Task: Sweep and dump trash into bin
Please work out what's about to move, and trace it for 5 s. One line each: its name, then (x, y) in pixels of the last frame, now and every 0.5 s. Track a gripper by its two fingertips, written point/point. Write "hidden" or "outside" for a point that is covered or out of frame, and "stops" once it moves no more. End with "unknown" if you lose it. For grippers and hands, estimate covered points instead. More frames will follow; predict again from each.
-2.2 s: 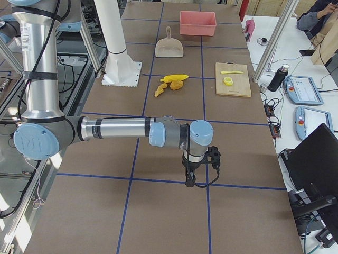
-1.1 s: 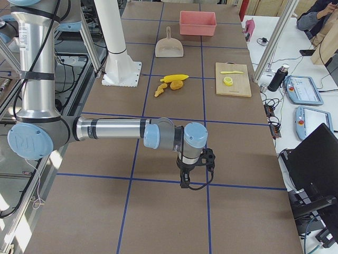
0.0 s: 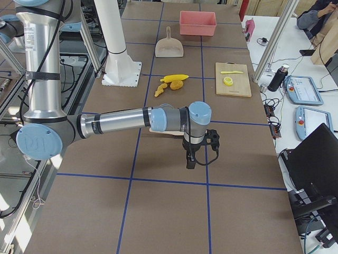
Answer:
beige hand brush: (176, 133) (176, 133) (176, 133) (176, 133) (176, 133) (176, 133) (177, 133) (177, 133) (177, 133) (181, 131) (187, 128)
robot's left gripper: outside outside outside outside/(190, 3) (187, 10)/(180, 13) (181, 15)/(172, 18) (182, 22)/(172, 25) (178, 29)/(168, 30) (176, 31)/(166, 32) (176, 33)/(166, 34) (176, 35)/(166, 35)
robot's right gripper: (187, 150)/(188, 167) (181, 127)/(182, 142) (167, 122)/(168, 134) (158, 124)/(159, 136) (157, 127)/(157, 139) (159, 128)/(159, 140) (161, 129)/(161, 139) (160, 130)/(161, 138) (161, 132)/(161, 136) (166, 130)/(167, 134) (171, 127)/(171, 131)

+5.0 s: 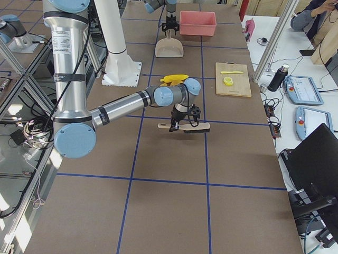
beige hand brush: (187, 128) (187, 125) (188, 113) (190, 100) (184, 103) (178, 105) (172, 98) (166, 94) (161, 92) (155, 91) (153, 91)
beige dustpan: (169, 47) (169, 47) (169, 47) (169, 48) (175, 54) (180, 60) (176, 63) (174, 65) stops
robot's left gripper: (175, 35)/(167, 35) (170, 36)/(168, 36) (169, 35)/(169, 35) (170, 37)/(170, 37) (177, 41)/(177, 41) (180, 47)/(180, 47) (176, 51)/(176, 51) (175, 52)/(175, 52) stops
robot's right gripper: (171, 127)/(171, 131) (171, 123)/(170, 127) (175, 111)/(175, 114) (174, 100)/(174, 104) (166, 107)/(166, 111) (163, 104)/(163, 108) (159, 94)/(159, 99) (151, 86)/(151, 90) (148, 85)/(147, 89) (143, 88)/(143, 92) (138, 91)/(138, 94)

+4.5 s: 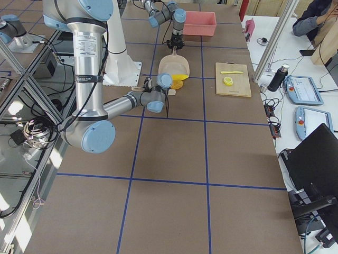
beige hand brush: (155, 91) (153, 91) (150, 91) (150, 89) (157, 82) (159, 78) (161, 75) (164, 72) (173, 74) (184, 77) (181, 84)
yellow corn cob: (175, 78) (175, 78) (175, 78) (176, 77) (178, 76) (179, 74) (181, 71) (182, 69) stops
orange-brown potato: (176, 85) (176, 85) (176, 85) (177, 84) (181, 83) (182, 82) (182, 82) (183, 82) hidden hidden hidden
ginger root: hidden hidden hidden (165, 87) hidden hidden hidden hidden hidden (169, 68) (169, 69)
robot's right gripper: (143, 88)/(143, 92) (138, 91)/(138, 94) (136, 92)/(136, 95) (138, 86)/(138, 90) (145, 80)/(145, 83) (150, 73)/(150, 77) (153, 69)/(153, 72) (154, 67)/(154, 70) (159, 68)/(158, 71) (170, 74)/(170, 78) (170, 84)/(170, 88)

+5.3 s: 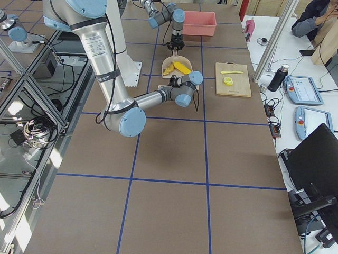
beige hand brush: (180, 88) (177, 84) (173, 80) (170, 76) (168, 73) (170, 73) (178, 75) (188, 80) (203, 92) (218, 105) (223, 110)
beige dustpan: (176, 66) (176, 66) (176, 66) (177, 66) (177, 65) (178, 65) (180, 65) (183, 62) (193, 47) (203, 32) (205, 18)
yellow corn cob: (182, 68) (183, 69) (184, 69) (185, 69) (186, 69) (188, 68) hidden hidden hidden hidden (215, 20)
ginger root: (169, 69) (169, 69) (169, 69) (170, 69) hidden hidden hidden (175, 64) (186, 50) (197, 36) (203, 29)
robot's left gripper: (175, 54)/(175, 54) (175, 54)/(175, 54) (175, 54)/(175, 54) (175, 53)/(175, 53) (175, 53)/(175, 53) (176, 53)/(176, 53) (177, 54)/(177, 54) (178, 55)/(178, 55) (183, 51)/(183, 51) (192, 33)/(192, 33) (194, 15)/(194, 15)
robot's right gripper: (167, 86)/(167, 89) (164, 83)/(165, 86) (161, 80)/(161, 83) (160, 74)/(160, 77) (158, 70)/(158, 74) (158, 70)/(158, 73) (164, 71)/(164, 74) (176, 74)/(175, 78) (195, 83)/(193, 86) (206, 101)/(206, 105) (206, 114)/(206, 118)

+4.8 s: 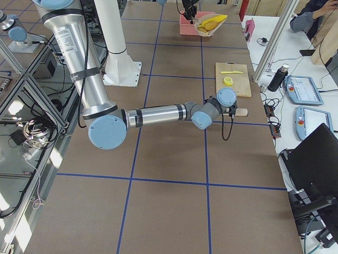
beige hand brush: (226, 111) (220, 110) (213, 109) (199, 116) (184, 122) (173, 126) (168, 125) (162, 125) (161, 124) (164, 123) (166, 123)
beige dustpan: (208, 24) (203, 12) (197, 1) (193, 0) (189, 0) (187, 1) (187, 2) (188, 3) (186, 4) (184, 3) (181, 3)
yellow corn cob: (215, 20) hidden hidden hidden hidden (189, 1) (190, 3) (191, 6) (196, 11) (202, 17) (208, 23)
orange-brown potato: (211, 26) hidden hidden hidden hidden hidden hidden (191, 13) hidden hidden hidden
ginger root: (203, 29) hidden hidden hidden hidden hidden hidden (183, 11) hidden hidden hidden
robot's left gripper: (194, 23)/(194, 23) (192, 7)/(192, 7) outside outside outside outside outside outside outside outside outside
robot's right gripper: (207, 110)/(207, 114) (204, 112)/(204, 116) (198, 105)/(197, 109) (190, 115)/(190, 119) (170, 125)/(171, 129) (155, 121)/(155, 125) (146, 121)/(146, 124) (144, 124)/(144, 127) (148, 121)/(148, 124) stops

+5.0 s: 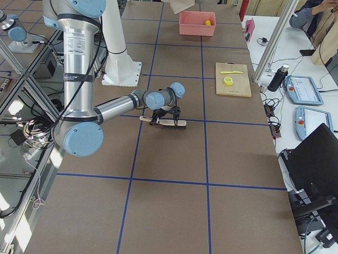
beige dustpan: (181, 3) (188, 2) (195, 0) (196, 14) (192, 31) (183, 45) (185, 50) (186, 54) stops
robot's left gripper: outside outside outside (192, 1)/(192, 1) (186, 25)/(186, 25) (181, 36)/(181, 36) (183, 41)/(183, 41) (186, 43)/(185, 43) (190, 39)/(180, 40) (194, 25)/(187, 30) (199, 4)/(197, 10)
robot's right gripper: (151, 121)/(150, 124) (153, 115)/(152, 125) (165, 115)/(163, 127) (183, 130)/(182, 143) (186, 155)/(187, 171) (187, 163)/(187, 181) (192, 166)/(192, 184) (192, 165)/(192, 183) stops

